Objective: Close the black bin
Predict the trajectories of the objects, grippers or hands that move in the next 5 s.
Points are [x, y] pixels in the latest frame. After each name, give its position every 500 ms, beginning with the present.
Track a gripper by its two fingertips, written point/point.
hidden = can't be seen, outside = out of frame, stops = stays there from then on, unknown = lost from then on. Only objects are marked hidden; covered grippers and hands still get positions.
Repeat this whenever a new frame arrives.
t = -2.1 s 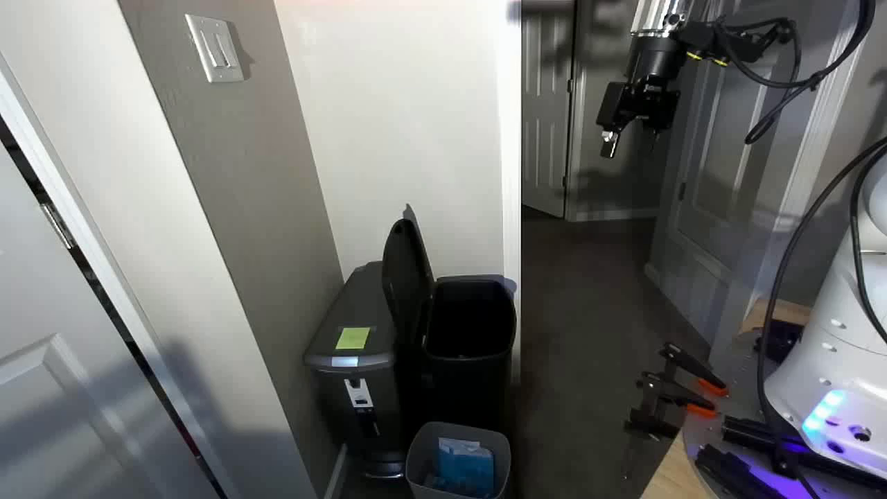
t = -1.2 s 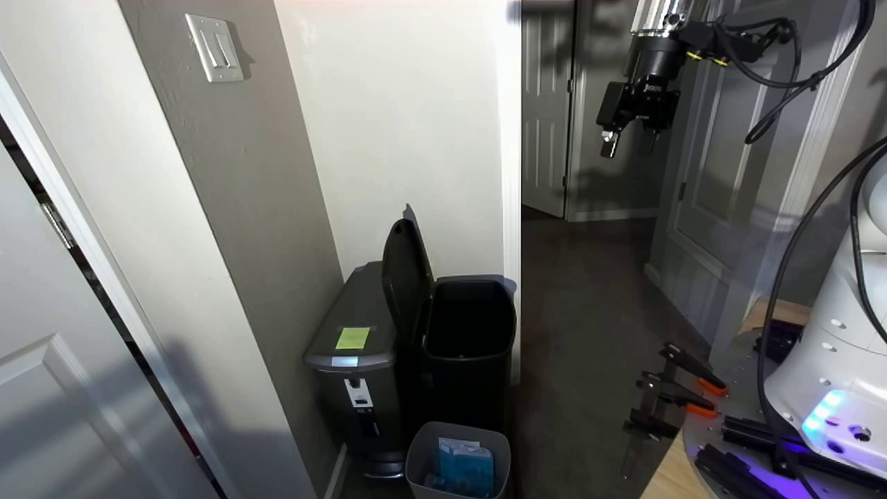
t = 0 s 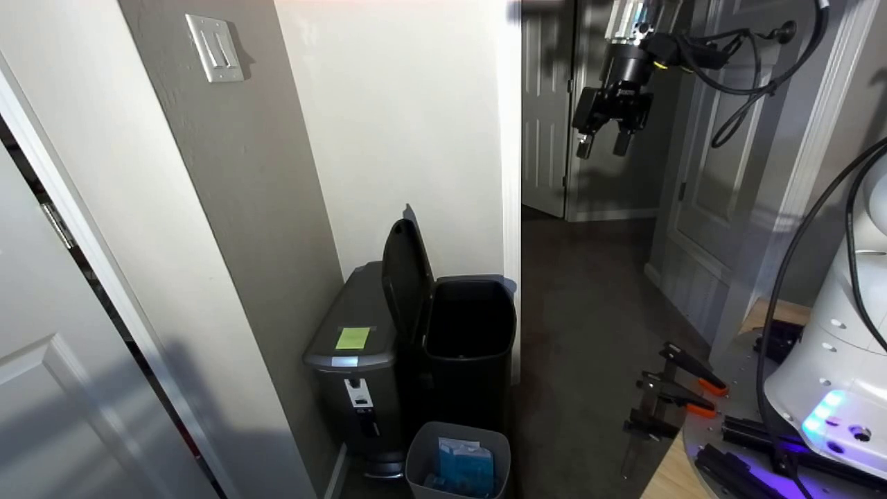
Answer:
gripper: [619, 156]/[585, 158] [562, 148]/[527, 157] [517, 137]/[486, 151] [486, 136]/[456, 149] [483, 136]/[453, 150] [474, 140]/[444, 154] [448, 157]/[419, 170] [435, 173]/[407, 188] [431, 186]/[401, 199] [426, 193]/[397, 207] [407, 181]/[377, 191]

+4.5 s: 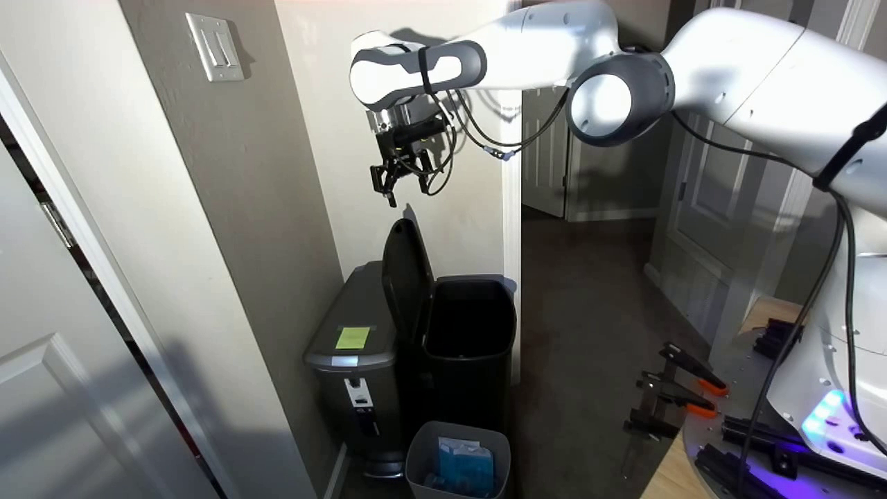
gripper: [425, 193]/[395, 206] [407, 182]/[377, 191] [406, 188]/[376, 198] [406, 197]/[380, 209] [408, 201]/[383, 214] [403, 208]/[374, 218] [410, 220]/[379, 228] [420, 224]/[389, 233] [418, 226]/[386, 235] [409, 238]/[375, 244] [410, 241]/[376, 247]

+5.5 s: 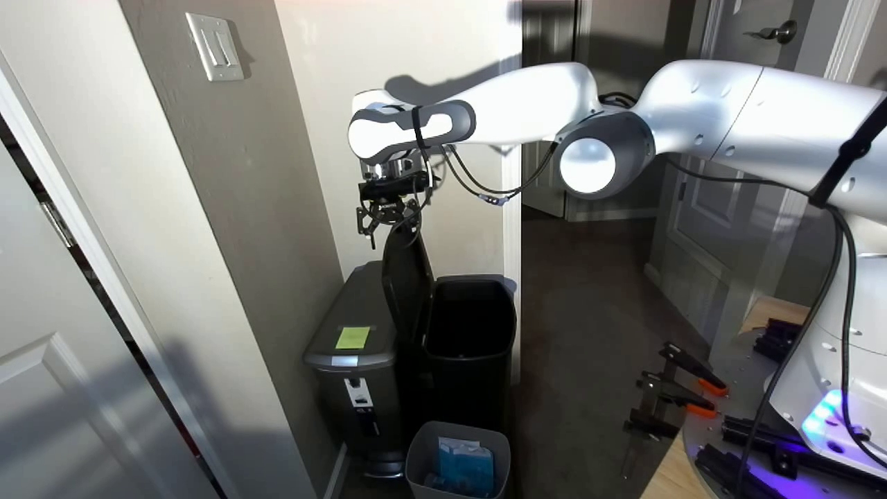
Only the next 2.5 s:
black bin lid: [407, 283] [407, 283] [413, 282] [426, 280] [439, 277] [464, 307]
gripper: [410, 241]/[376, 247] [414, 258]/[380, 264] [418, 252]/[386, 257] [435, 241]/[405, 247] [461, 241]/[432, 251] [481, 240]/[453, 254]

